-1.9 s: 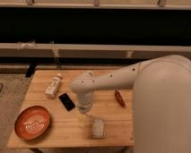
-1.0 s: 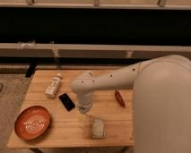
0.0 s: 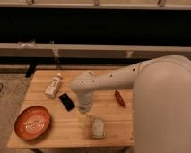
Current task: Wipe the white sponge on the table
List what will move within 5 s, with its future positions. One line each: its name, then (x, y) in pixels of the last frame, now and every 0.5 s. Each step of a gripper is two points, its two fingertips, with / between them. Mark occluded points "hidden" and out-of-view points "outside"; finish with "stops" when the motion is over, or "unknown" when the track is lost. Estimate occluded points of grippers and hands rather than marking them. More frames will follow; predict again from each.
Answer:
white sponge: (98, 128) (98, 128) (98, 128) (98, 128) (98, 128) (98, 128) (99, 129) (99, 130) (100, 127) (100, 121) (101, 115)
robot's right gripper: (83, 126)/(88, 108) (83, 126)/(90, 108) (88, 125)/(99, 110) (92, 125)/(108, 113) (92, 127)/(108, 115) (90, 129)/(107, 118) (92, 130)/(103, 122) (98, 127)/(100, 125) (104, 121)/(105, 121) (107, 116)/(108, 116) (101, 110)/(102, 109)

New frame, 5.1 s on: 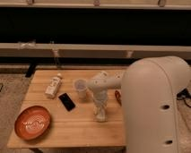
white sponge: (101, 113) (92, 113) (85, 119) (89, 125) (95, 128) (101, 131) (103, 129) (104, 128) (105, 125) (105, 114) (99, 109)
robot's right gripper: (101, 109)/(102, 108) (92, 108)/(93, 108) (84, 114)/(85, 113) (87, 119)/(88, 119) (96, 125)/(97, 124) (101, 125)/(102, 124) (104, 124)/(105, 123) (106, 122)/(106, 121) (106, 121)/(107, 120) (108, 107)/(108, 107) (100, 104)/(101, 103)

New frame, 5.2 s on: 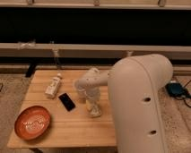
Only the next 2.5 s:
white sponge: (94, 109) (93, 115) (91, 121) (94, 122) (98, 121) (98, 121)
robot's right gripper: (95, 105)/(96, 104) (87, 108)/(87, 108) (86, 119)/(89, 114) (90, 124)/(101, 111) (91, 123)/(103, 109) (95, 118)/(106, 104)

